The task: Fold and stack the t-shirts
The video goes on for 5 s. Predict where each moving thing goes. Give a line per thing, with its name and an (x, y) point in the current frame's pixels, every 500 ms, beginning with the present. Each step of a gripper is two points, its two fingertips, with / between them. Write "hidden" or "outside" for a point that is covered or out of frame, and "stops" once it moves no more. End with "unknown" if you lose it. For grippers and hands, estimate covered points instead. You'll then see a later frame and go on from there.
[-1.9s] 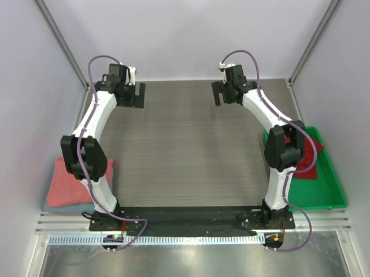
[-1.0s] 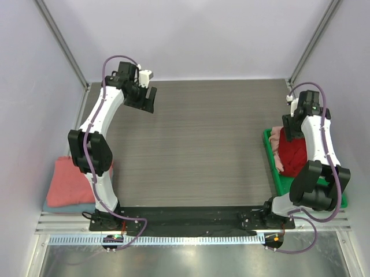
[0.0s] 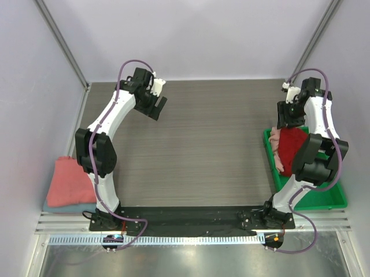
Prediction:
red t-shirt: (301, 152) (299, 136) (297, 120) (271, 106) (224, 111) (212, 103) (172, 101) (180, 118) (188, 126) stops
robot's left gripper: (143, 111)/(157, 119) (143, 109)/(157, 116) (142, 108)/(157, 116) (134, 90)/(153, 98) (121, 91)/(142, 98) (108, 90)/(129, 96) (97, 88)/(120, 93) (97, 88)/(119, 92) (109, 104)/(131, 108) (99, 105)/(121, 107) (99, 106)/(122, 108)
robot's right gripper: (278, 128)/(287, 128) (281, 130)/(287, 129) (297, 102)/(297, 102) (262, 42)/(262, 42) (220, 42)/(220, 42) (197, 15)/(197, 15) (182, 3)/(182, 3) (225, 85)/(236, 66) (177, 100)/(184, 87) (173, 126)/(177, 114) (176, 127)/(178, 120)

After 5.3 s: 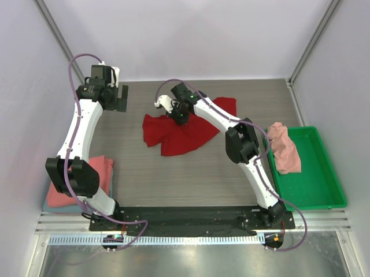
red t-shirt: (188, 126) (190, 132) (193, 138) (195, 144) (195, 144) (195, 144) (191, 136) (165, 97) (171, 96) (182, 105) (185, 111)
robot's left gripper: (99, 106)/(121, 108) (98, 103)/(120, 105) (96, 99)/(119, 100) (96, 99)/(119, 100) (95, 105)/(117, 106) (94, 105)/(116, 106) (93, 105)/(115, 106) (89, 99)/(111, 98) (95, 99)/(116, 97) (140, 126)/(154, 127) (144, 126)/(156, 126)
robot's right gripper: (178, 124)/(178, 124) (167, 95)/(167, 95) (206, 124)/(206, 122) (187, 104)/(190, 94) (174, 123)/(177, 115) (170, 128)/(172, 120) (169, 121)/(169, 121) (165, 40)/(165, 40) (172, 35)/(172, 35) (181, 50)/(181, 50) (191, 57)/(191, 57)

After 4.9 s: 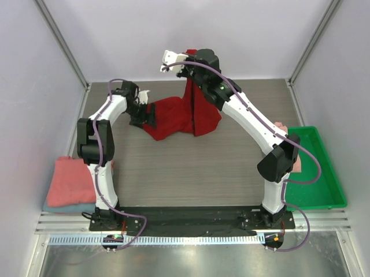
red t-shirt: (185, 111) (186, 111) (187, 113) (187, 113) (187, 113) (184, 110) (169, 102) (188, 102) (202, 107) stops
robot's left gripper: (144, 128)/(156, 128) (145, 126)/(156, 126) (135, 116)/(148, 117) (115, 109)/(132, 112) (105, 111)/(123, 113) (100, 110)/(118, 111) (102, 107)/(119, 107) (133, 119)/(146, 120) (118, 113)/(133, 114) (95, 113)/(114, 113) (89, 125)/(109, 126)
robot's right gripper: (190, 57)/(190, 57) (197, 56)/(197, 56) (203, 73)/(209, 63) (172, 124)/(173, 114) (170, 131)/(170, 125) (162, 107)/(162, 107) (166, 31)/(166, 31) (224, 45)/(224, 44) (191, 84)/(194, 74) (160, 122)/(160, 118) (155, 128)/(155, 124)

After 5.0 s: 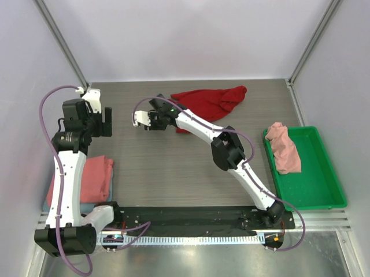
red t-shirt: (202, 107) (202, 107) (196, 101) (190, 95) (176, 99) (181, 115) (180, 118) stops
robot's left gripper: (89, 125)/(109, 126) (87, 128)/(107, 129) (86, 129)/(106, 128) (96, 125)/(114, 125) (123, 113)/(139, 117) (140, 119)/(152, 123) (162, 141)/(168, 148) (152, 134)/(159, 141) (155, 144)/(160, 149) stops
robot's right gripper: (155, 128)/(155, 124) (155, 130)/(154, 125) (154, 125)/(154, 125) (159, 31)/(159, 31) (208, 12)/(208, 12) (231, 61)/(231, 61) (229, 73)/(229, 73) (229, 78)/(229, 78) stops

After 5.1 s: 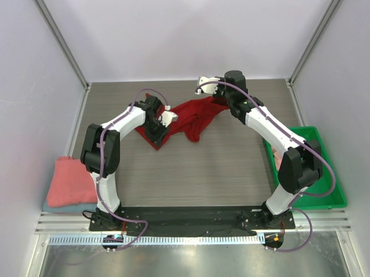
red t-shirt: (180, 119) (180, 119) (180, 119) (184, 106) (183, 91) (185, 79) (195, 87) (191, 117) (190, 126) (189, 134) (188, 136)
robot's left gripper: (156, 144)/(159, 147) (157, 148)/(160, 150) (159, 149)/(159, 149) (136, 96)/(136, 96) (98, 47)/(98, 47) (69, 22)/(69, 22) (33, 3)/(33, 3) (107, 57)/(108, 57) (135, 96)/(135, 96) (134, 86)/(135, 87) (132, 88)/(133, 89)
robot's right gripper: (228, 80)/(228, 80) (228, 80)/(228, 80) (227, 81)/(227, 81) (242, 39)/(242, 39) (267, 1)/(267, 1) outside outside (255, 31)/(255, 31) (238, 70)/(238, 70) (235, 70)/(235, 70) (239, 73)/(239, 73)

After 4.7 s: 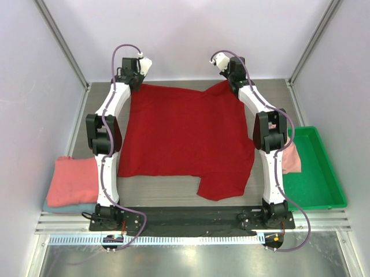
red t-shirt: (188, 136) (188, 137) (188, 137) (188, 135) (188, 133) (193, 123) (212, 99) (202, 89) (194, 123) (185, 157) (189, 162)
robot's left gripper: (134, 85)/(134, 85) (132, 90)/(132, 90) (133, 93)/(133, 93) (131, 77)/(132, 77) (130, 80)/(130, 80) (121, 65)/(121, 65) (93, 52)/(93, 52) (34, 31)/(34, 31) (60, 39)/(61, 39) (128, 93)/(128, 93) (134, 100)/(134, 100)
robot's right gripper: (235, 70)/(235, 70) (244, 74)/(244, 74) (246, 86)/(246, 86) (241, 62)/(241, 62) (247, 72)/(247, 72) (255, 55)/(255, 55) (308, 29)/(308, 29) outside outside (252, 90)/(252, 90) (243, 80)/(243, 80)

